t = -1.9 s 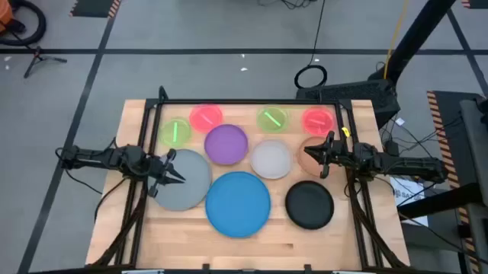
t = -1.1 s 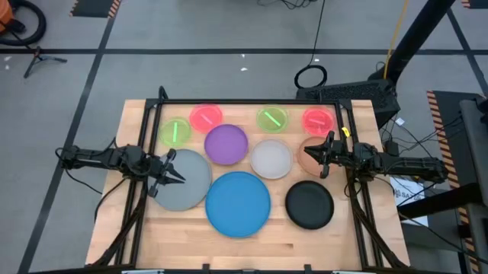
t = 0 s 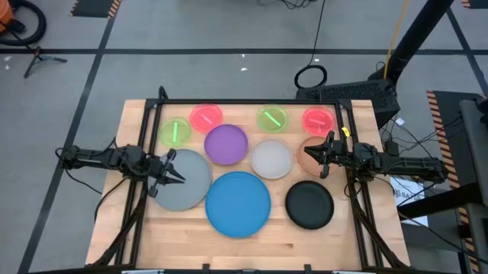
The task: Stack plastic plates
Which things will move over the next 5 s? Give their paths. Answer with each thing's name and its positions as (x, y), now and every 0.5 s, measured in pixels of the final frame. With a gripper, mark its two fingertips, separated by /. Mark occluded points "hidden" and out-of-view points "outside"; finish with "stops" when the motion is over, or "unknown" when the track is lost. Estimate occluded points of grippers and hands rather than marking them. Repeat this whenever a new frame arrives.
robot's right gripper: (304, 151)/(304, 150) (304, 151)/(304, 150) (304, 151)/(304, 150) (304, 151)/(304, 150) (305, 149)/(305, 148) (299, 147)/(299, 146) (268, 141)/(268, 140) (233, 141)/(234, 140) (208, 148)/(209, 147) (207, 154)/(209, 153) (209, 166)/(210, 165)

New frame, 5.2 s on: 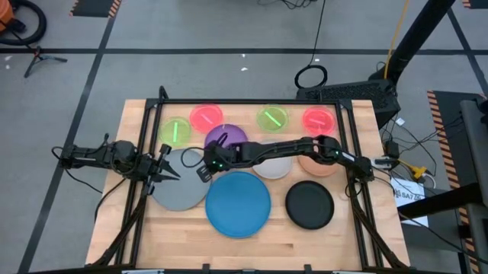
large gray plate: (179, 180) (179, 180) (179, 180) (179, 180) (179, 180) (179, 180) (179, 180) (179, 182) (178, 186) (177, 191) (189, 197)
robot's right gripper: (205, 165)/(206, 164) (200, 163)/(201, 162) (202, 169)/(203, 168) (198, 176)/(198, 176) (210, 173)/(210, 173) (209, 173)/(214, 169) (209, 172)/(214, 169) (208, 173)/(213, 169) (204, 174)/(208, 171) (202, 173)/(203, 173) (198, 170)/(199, 170)

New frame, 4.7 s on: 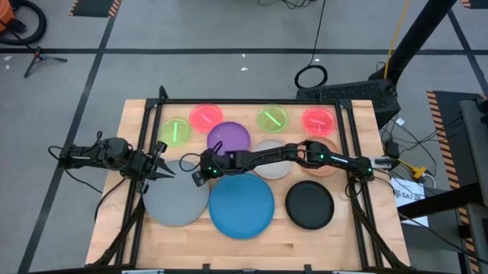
large gray plate: (176, 193) (197, 200) (217, 207) (231, 211) (238, 211) (239, 202) (242, 198) (244, 199) (242, 204) stops
robot's left gripper: (175, 175)/(173, 177) (174, 175)/(173, 177) (174, 174)/(173, 177) (174, 174)/(173, 177) (174, 175)/(173, 177) (175, 175)/(173, 178) (175, 175)/(173, 178) (175, 175)/(173, 178) (174, 174)/(173, 177) (167, 169)/(166, 172) (160, 163)/(159, 166)
robot's right gripper: (200, 172)/(200, 172) (198, 167)/(199, 167) (223, 173)/(223, 173) (244, 184)/(244, 183) (249, 180)/(249, 180) (254, 169)/(254, 169) (263, 172)/(263, 172) (263, 176)/(264, 175) (262, 179)/(265, 176) (259, 181)/(262, 177) (263, 185)/(265, 181)

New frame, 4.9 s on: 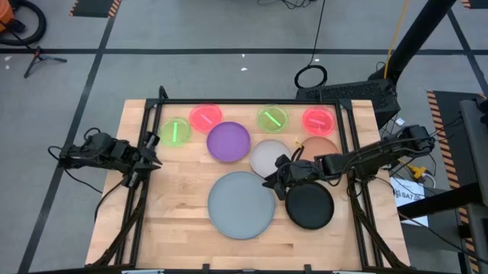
purple plate: (229, 142) (229, 142) (229, 142) (229, 142) (229, 142) (229, 142) (229, 142) (229, 142) (229, 142) (229, 141) (230, 153)
robot's left gripper: (161, 164)/(159, 167) (173, 158)/(172, 161) (192, 149)/(192, 152) (191, 136)/(192, 138) stops
robot's right gripper: (262, 184)/(263, 179) (266, 183)/(268, 177) (267, 187)/(269, 181) (262, 174)/(265, 168) (239, 159)/(241, 152) (227, 158)/(228, 152) (226, 163)/(227, 156) (224, 162)/(225, 155) (220, 164)/(222, 157) (223, 161)/(225, 156) (222, 160)/(222, 159)

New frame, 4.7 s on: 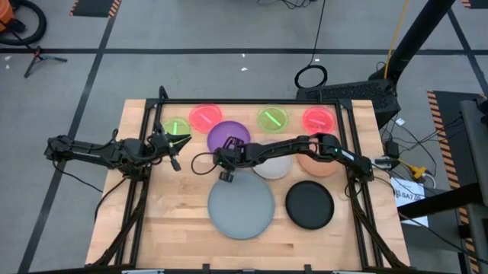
purple plate: (229, 140) (230, 161) (232, 183) (233, 197) (236, 201) (238, 205) (239, 208) (238, 205) (242, 199) stops
robot's right gripper: (223, 160)/(224, 157) (218, 162)/(218, 162) (223, 188)/(223, 187) (233, 220)/(233, 220) (234, 225)/(234, 222) (238, 224)/(239, 218) (240, 211)/(241, 207) (235, 206)/(235, 206) (244, 200)/(244, 200) (273, 200)/(276, 196) (296, 228)/(297, 223)

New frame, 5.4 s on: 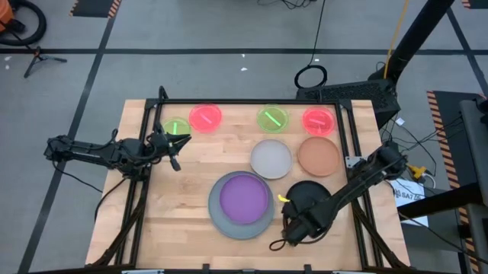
black plate: (310, 205) (310, 205) (310, 200) (304, 200) (273, 191) (251, 189) (245, 191) (245, 194) stops
robot's right gripper: (294, 224)/(297, 221) (293, 224)/(297, 219) (293, 219)/(293, 219) (293, 217)/(293, 216) (266, 209)/(266, 209) (247, 213)/(247, 213) (246, 214)/(246, 214) (246, 215)/(246, 213) (246, 214)/(246, 210) (264, 186)/(265, 184) (271, 168)/(274, 163)

